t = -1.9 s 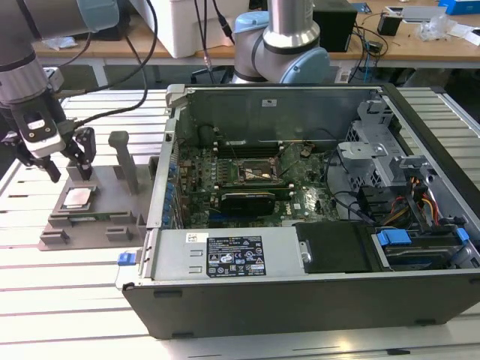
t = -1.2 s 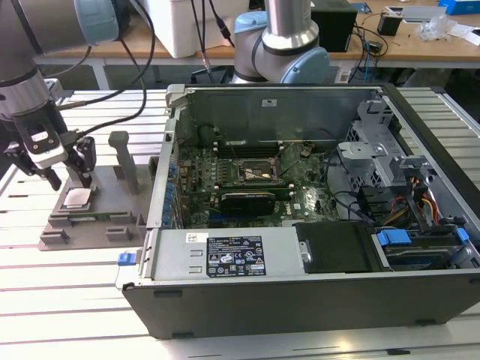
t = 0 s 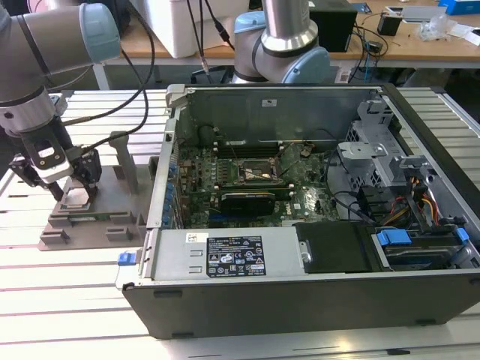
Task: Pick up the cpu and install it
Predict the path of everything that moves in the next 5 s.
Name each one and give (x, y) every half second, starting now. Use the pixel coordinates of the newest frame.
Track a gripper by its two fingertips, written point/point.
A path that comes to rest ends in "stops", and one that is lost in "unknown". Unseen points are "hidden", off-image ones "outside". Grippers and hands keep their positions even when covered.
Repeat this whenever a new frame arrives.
square silver CPU: (77, 197) (77, 197) (77, 197) (76, 197) (74, 193) (72, 190) (70, 186) (68, 182) (67, 179) (65, 176) (64, 172)
gripper: (91, 194)/(60, 197) (92, 195)/(62, 198) (92, 197)/(61, 200) (91, 197)/(61, 200) (89, 199)/(65, 201) (89, 198)/(65, 200) (86, 191)/(61, 193) (82, 183)/(57, 185) (80, 179)/(55, 181) (80, 177)/(54, 179) (78, 173)/(52, 175)

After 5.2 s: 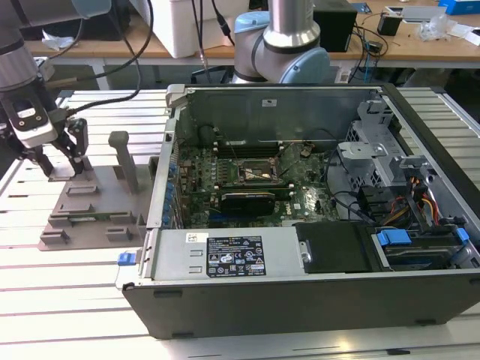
square silver CPU: (63, 170) (57, 156) (51, 142) (45, 129) (39, 115) (35, 107) (33, 104) (34, 103) (42, 103) (50, 103) (58, 103)
gripper: (78, 172)/(52, 173) (75, 163)/(48, 165) (70, 150)/(42, 152) (64, 135)/(35, 136) (57, 118)/(28, 120) (52, 105)/(21, 107) (52, 105)/(21, 107) (53, 105)/(22, 107) (60, 105)/(29, 106) (68, 105)/(38, 106) (77, 105)/(46, 106)

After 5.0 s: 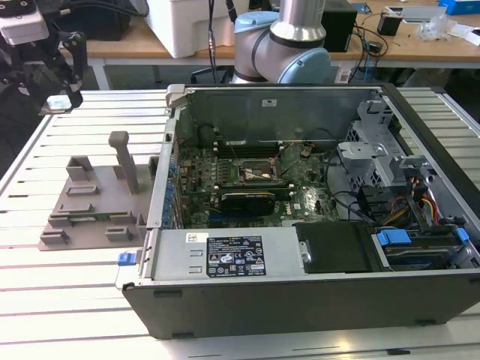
square silver CPU: (58, 103) (68, 103) (79, 103) (89, 103) (97, 103) (105, 102) (113, 102) (121, 102) (129, 102) (136, 102) (148, 102)
gripper: (77, 105)/(46, 106) (86, 104)/(56, 106) (97, 104)/(67, 106) (106, 104)/(76, 106) (114, 104)/(84, 106) (124, 104)/(94, 106) (131, 104)/(102, 106) (138, 104)/(109, 105) (146, 104)/(117, 105) (153, 104)/(124, 105) (165, 104)/(136, 105)

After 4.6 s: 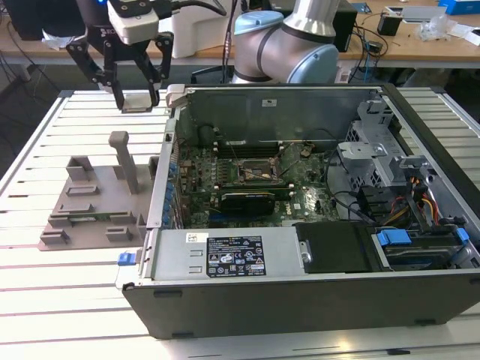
square silver CPU: (137, 102) (150, 102) (162, 103) (172, 105) (181, 107) (189, 108) (196, 110) (204, 112) (212, 113) (218, 114) (224, 116)
gripper: (155, 104)/(126, 105) (168, 104)/(139, 105) (178, 105)/(149, 106) (189, 107)/(160, 108) (201, 110)/(173, 111) (208, 111)/(180, 113) (212, 112)/(185, 114) (220, 113)/(192, 115) (227, 115)/(199, 116) (232, 115)/(205, 117) (238, 117)/(211, 118)

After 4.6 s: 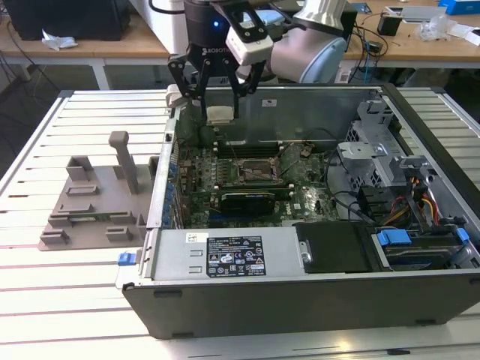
square silver CPU: (220, 115) (225, 116) (230, 117) (235, 118) (240, 119) (246, 120) (253, 122) (259, 123) (260, 127) (262, 130) (264, 134)
gripper: (233, 116)/(206, 117) (239, 117)/(212, 118) (243, 118)/(217, 119) (248, 119)/(222, 120) (253, 121)/(227, 122) (258, 122)/(232, 123) (266, 123)/(240, 125) (270, 124)/(245, 126) (276, 130)/(251, 131) (276, 135)/(252, 136) (276, 135)/(252, 136)

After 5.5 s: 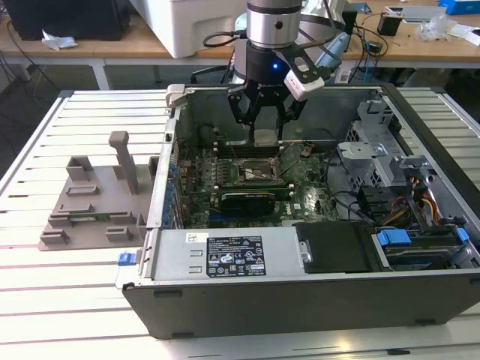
square silver CPU: (265, 137) (266, 142) (266, 146) (266, 147) (266, 147) (266, 147) stops
gripper: (276, 138)/(253, 139) (276, 143)/(253, 144) (277, 146)/(254, 148) (277, 147)/(254, 148) (277, 147)/(254, 148) (276, 148)/(253, 148) (276, 148)/(253, 147) stops

